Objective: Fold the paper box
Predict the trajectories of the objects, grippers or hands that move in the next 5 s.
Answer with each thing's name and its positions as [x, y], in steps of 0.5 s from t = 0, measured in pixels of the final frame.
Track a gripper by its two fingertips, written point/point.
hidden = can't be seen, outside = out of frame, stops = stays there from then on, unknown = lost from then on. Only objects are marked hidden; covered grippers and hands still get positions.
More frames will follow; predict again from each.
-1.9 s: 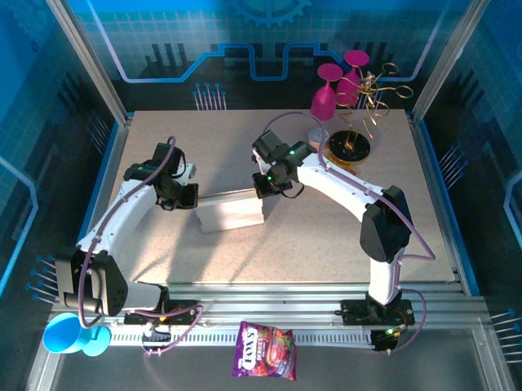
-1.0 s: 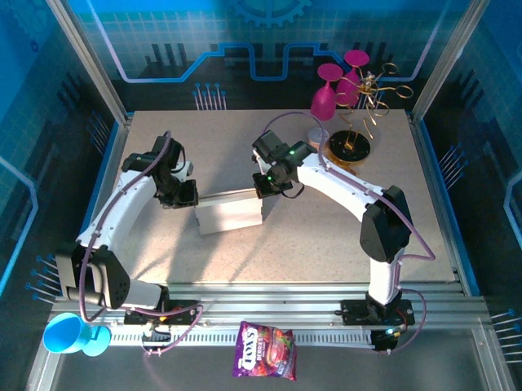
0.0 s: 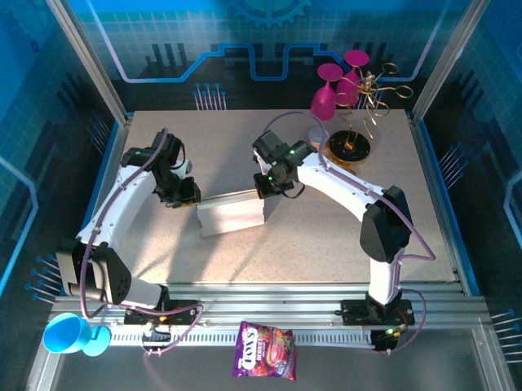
robot's left gripper: [191, 204]/[197, 203] [191, 204]/[198, 203] [189, 209]/[199, 208] [193, 210]/[200, 210] [195, 211]/[197, 211] [196, 211]/[197, 211] [198, 211]/[198, 211] [198, 209]/[198, 209] [199, 207]/[200, 207] [201, 207]/[201, 207] [203, 213]/[203, 213]

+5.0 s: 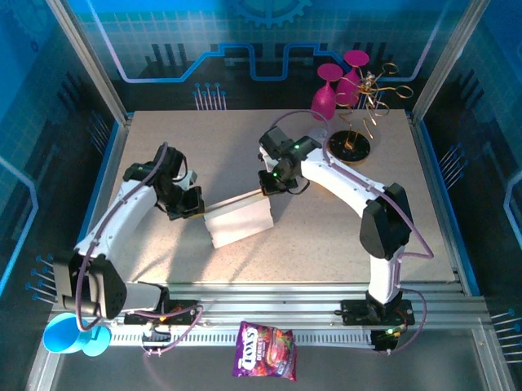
white paper box: [238, 218] [243, 222] [244, 225] [247, 223] [248, 220] [248, 216] stops
robot's left gripper: [203, 213]/[203, 213] [207, 217]/[207, 217] [207, 221]/[207, 221] [210, 225]/[210, 225] [205, 209]/[205, 209] [210, 208]/[210, 208] [214, 207]/[214, 207] [215, 207]/[216, 207] [215, 208]/[215, 208] [213, 207]/[217, 208] [188, 211]/[204, 200]
robot's right gripper: [267, 193]/[267, 193] [270, 196]/[270, 196] [269, 196]/[270, 196] [270, 194]/[270, 194] [265, 182]/[266, 182] [266, 186]/[272, 185] [272, 190]/[284, 193] [284, 193]/[293, 212] [278, 188]/[282, 207] [278, 196]/[279, 205] [278, 198]/[279, 204]

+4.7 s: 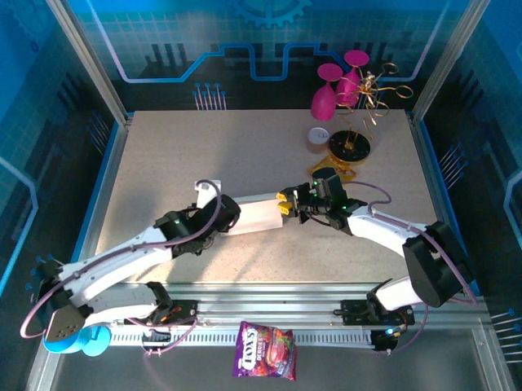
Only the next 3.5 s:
white paper box: [250, 215] [250, 215] [250, 216] [252, 218] [255, 222] [259, 226] stops
robot's left gripper: [206, 207]/[221, 208] [196, 220]/[207, 203] [213, 220]/[215, 201] [220, 214]/[220, 207] [222, 227]/[223, 222] [217, 254]/[225, 242] [160, 209]/[188, 195] [158, 207]/[186, 202]
robot's right gripper: [278, 197]/[279, 205] [278, 198]/[279, 204] [278, 199]/[279, 204] [279, 200]/[280, 204] [283, 217]/[286, 221] [299, 239]/[311, 246] [347, 209]/[377, 212] [337, 190]/[365, 186]

